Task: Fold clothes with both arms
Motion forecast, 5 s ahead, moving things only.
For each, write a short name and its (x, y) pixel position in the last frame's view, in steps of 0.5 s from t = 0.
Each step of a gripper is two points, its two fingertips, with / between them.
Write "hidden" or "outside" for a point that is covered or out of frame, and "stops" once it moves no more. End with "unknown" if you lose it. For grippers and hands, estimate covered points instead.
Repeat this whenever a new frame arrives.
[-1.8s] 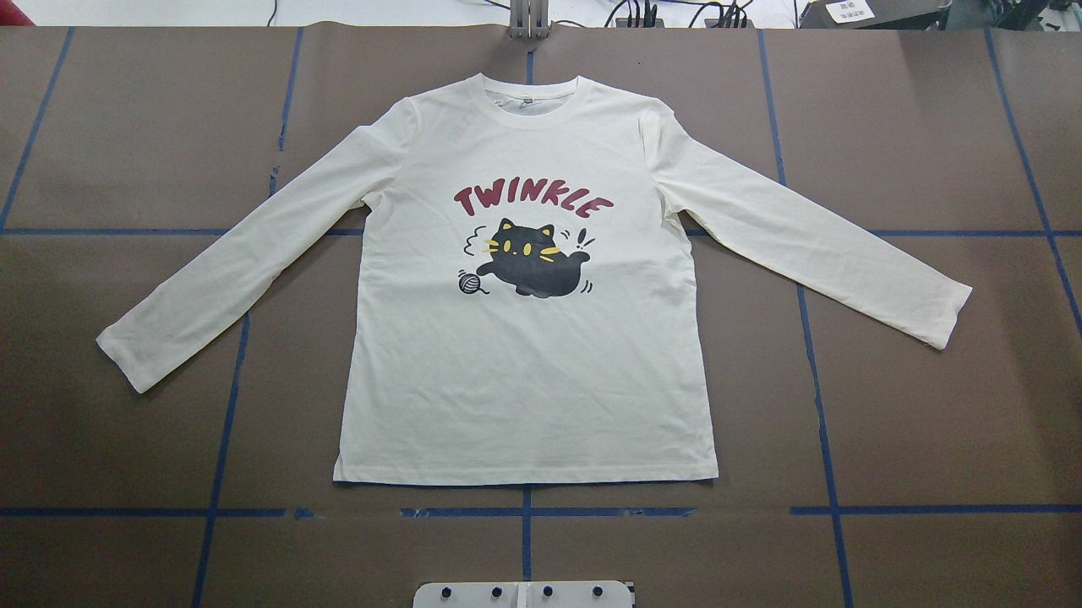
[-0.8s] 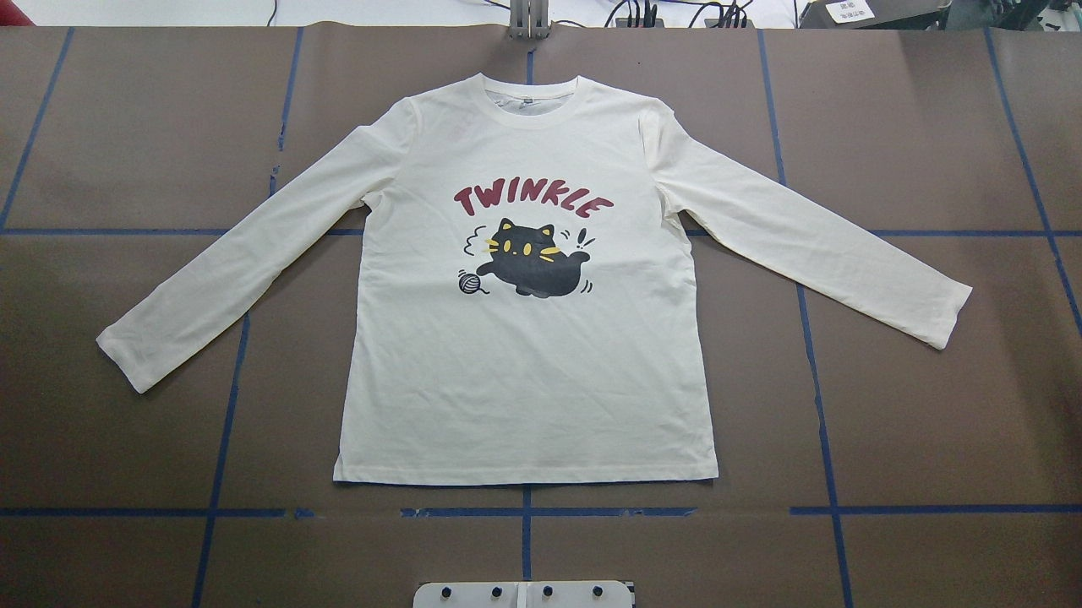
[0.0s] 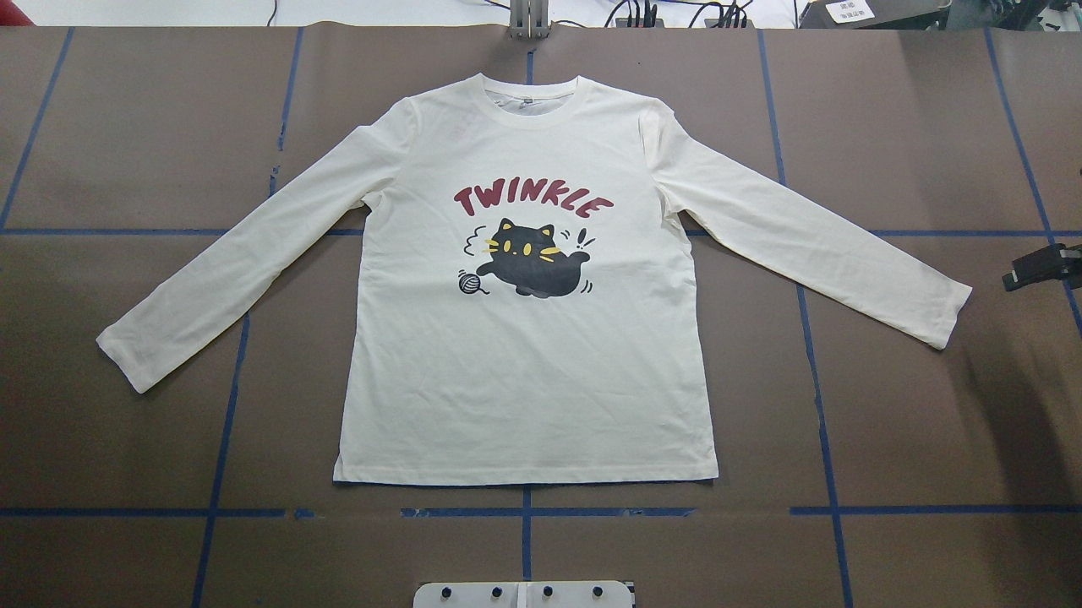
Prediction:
white long-sleeve shirt: (527, 279) (527, 279) (527, 279) (527, 279) (527, 279) (526, 278) (521, 277) (512, 276) (504, 277) (499, 281) (497, 284)
robot's right gripper: (1011, 284)/(1070, 281) (957, 302)/(1014, 296) (931, 321)/(987, 314) (925, 327)/(978, 320) (929, 326)/(960, 322) (933, 315)/(935, 315) (897, 270)/(898, 270) (771, 171)/(773, 171) (621, 101)/(622, 101) (499, 190)/(501, 190) (455, 219)/(457, 219)

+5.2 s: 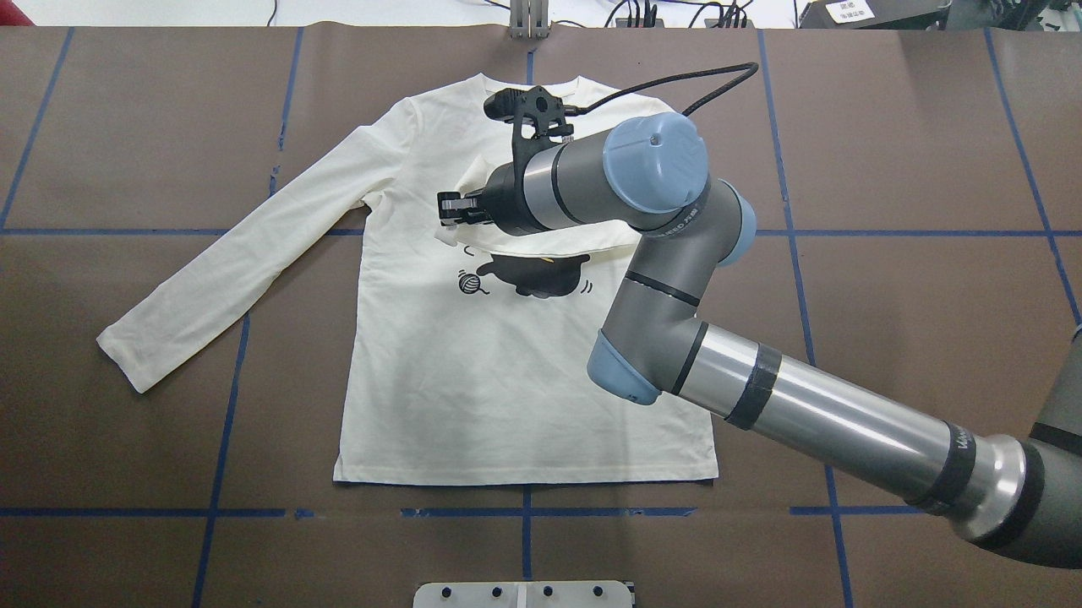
robot's left gripper: outside outside outside outside/(55, 173) (64, 284)/(128, 269) (83, 338)/(146, 318) (71, 358)/(136, 338) (98, 363)/(139, 347) (126, 355)/(134, 352) (172, 334)/(173, 334) (256, 206)/(256, 206)
robot's right gripper: (442, 221)/(445, 221) (380, 280)/(416, 278) (392, 256)/(458, 257) (510, 182)/(576, 190) (663, 137)/(728, 139) (746, 138)/(808, 136) (758, 144)/(818, 143) (757, 145)/(817, 143) (759, 145)/(819, 143) (769, 146)/(829, 145) (859, 166)/(921, 166)

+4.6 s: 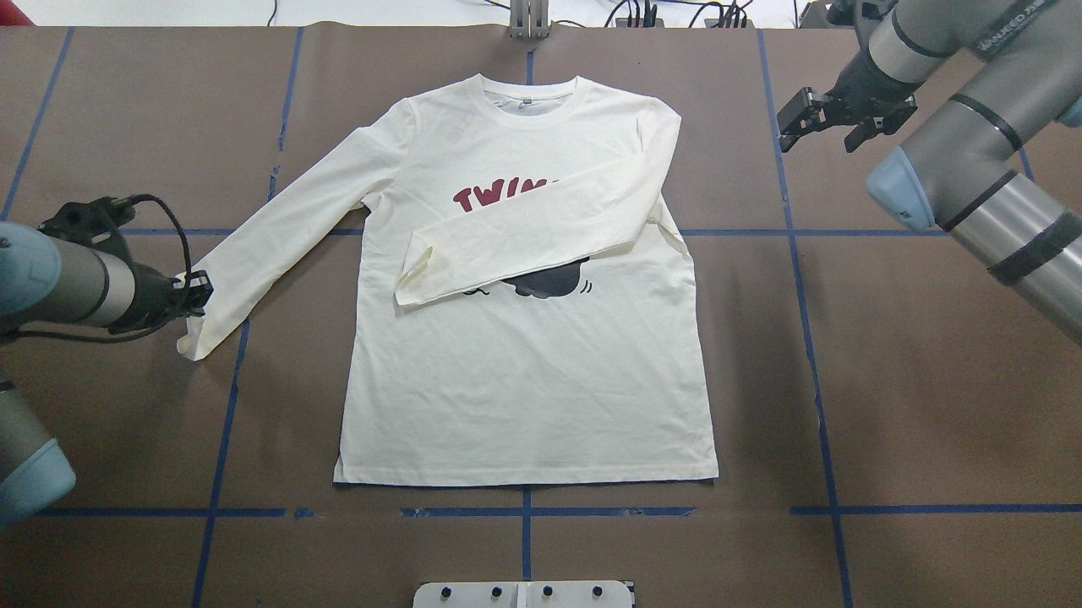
white long-sleeve shirt: (506, 280) (515, 281) (524, 282) stops
robot's left gripper: (196, 308)/(197, 308) (295, 165)/(296, 165) (484, 79)/(485, 79) (612, 159)/(613, 159) (667, 227)/(688, 220) (616, 219)/(679, 206) (509, 207)/(570, 206) (372, 222)/(432, 238) (322, 228)/(383, 246) stops
robot's right gripper: (785, 149)/(845, 149) (893, 172)/(955, 172) (949, 183)/(1012, 185) (951, 181)/(1014, 183) (951, 180)/(1014, 183) (933, 182)/(996, 186) (863, 229)/(928, 239) (751, 327)/(817, 340) (685, 431)/(749, 446) (685, 459)/(749, 472) (687, 463)/(747, 475)

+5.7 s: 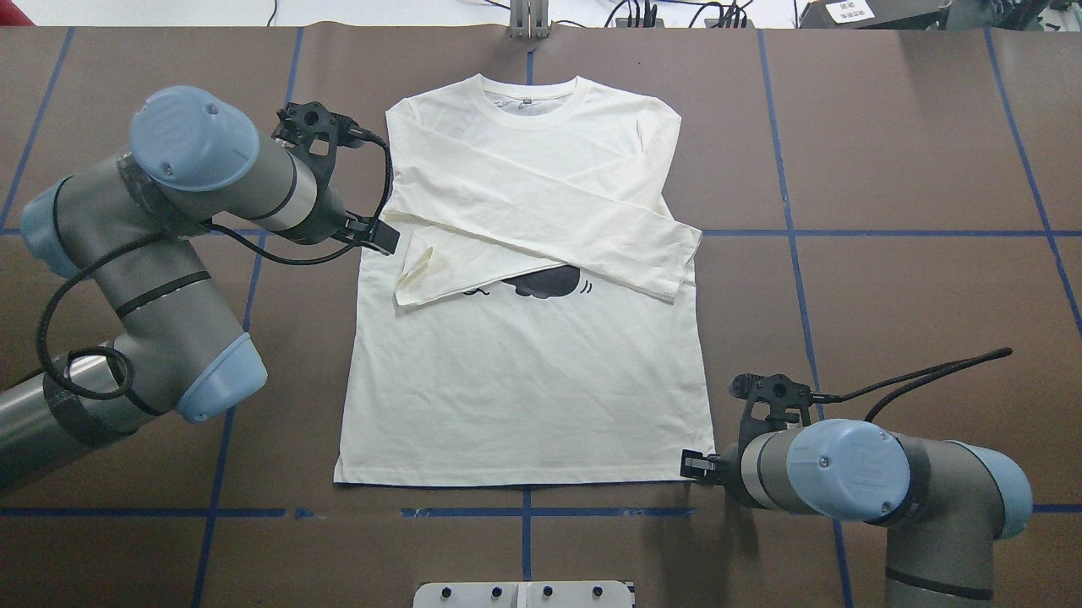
white long-sleeve shirt: (527, 285) (527, 285) (527, 285) (527, 285) (527, 285) (527, 285) (527, 285) (525, 291) (523, 298) (534, 332) (545, 372)
robot's left gripper: (326, 230)/(386, 247) (328, 230)/(388, 247) (328, 230)/(389, 247) (328, 266)/(391, 275) (326, 403)/(390, 397) (332, 463)/(388, 453) (326, 469)/(375, 461) (334, 475)/(365, 470) (349, 476)/(351, 475) (354, 487)/(356, 487) (357, 541)/(359, 541)
robot's right gripper: (690, 469)/(733, 477) (697, 470)/(728, 475) (709, 470)/(713, 471) (702, 458)/(704, 458) (700, 455)/(701, 455) (697, 454)/(698, 455) (695, 454)/(696, 454) (695, 453)/(696, 454) (697, 450)/(698, 451) (726, 454)/(727, 454) (759, 547)/(761, 547)

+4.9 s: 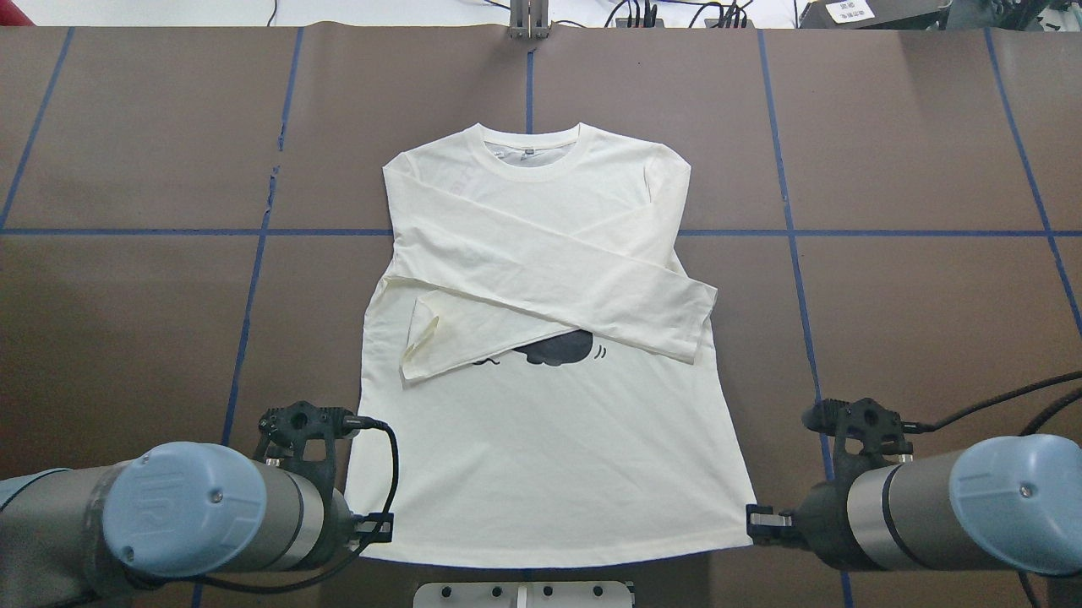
white long-sleeve shirt: (543, 360) (543, 389) (541, 320) (538, 279) (536, 256) stops
robot's left gripper: (359, 529)/(361, 529) (361, 576)/(363, 576) (360, 424)/(362, 424) (369, 236)/(371, 236) (372, 184)/(374, 184) (367, 179)/(369, 179) (376, 177)/(378, 177) (353, 177)/(396, 177) (350, 169)/(410, 169) stops
robot's right gripper: (756, 529)/(758, 529) (752, 552)/(753, 552) (730, 371)/(731, 372) (717, 190)/(718, 191) (698, 149)/(699, 150) (702, 155)/(703, 155) (695, 159)/(697, 159) (680, 150)/(718, 164) (682, 206)/(741, 226) (677, 292)/(737, 305) (687, 313)/(728, 321)

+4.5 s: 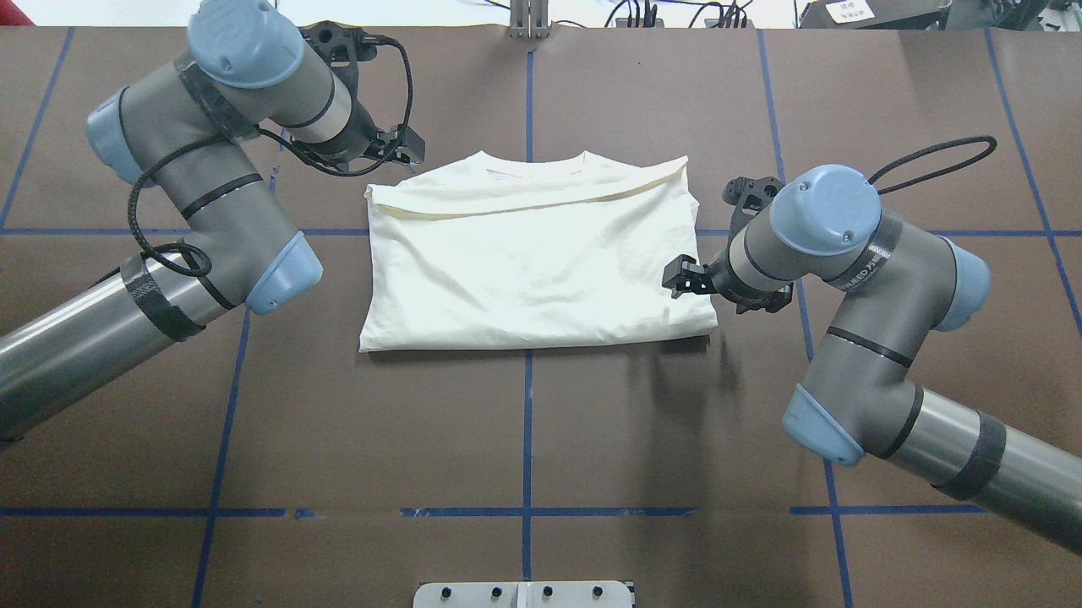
white long-sleeve shirt: (536, 258) (536, 258) (539, 261) (583, 302) (638, 378) (646, 395) (646, 395) (646, 395) (646, 395) (634, 388) (590, 360)
robot's left gripper: (350, 167)/(412, 168) (351, 169)/(413, 169) (351, 170)/(412, 170) (351, 170)/(413, 170) (352, 169)/(414, 169) (377, 216)/(438, 214) (411, 338)/(463, 322) (430, 382)/(466, 366) (458, 376)/(459, 375) (454, 358)/(455, 358) (424, 271)/(424, 271)
robot's right gripper: (677, 292)/(736, 306) (687, 313)/(728, 321) (713, 324)/(716, 324) (754, 395)/(755, 395) (760, 548)/(761, 548) (709, 536)/(754, 542) (665, 410)/(734, 429) (656, 394)/(725, 415) stops

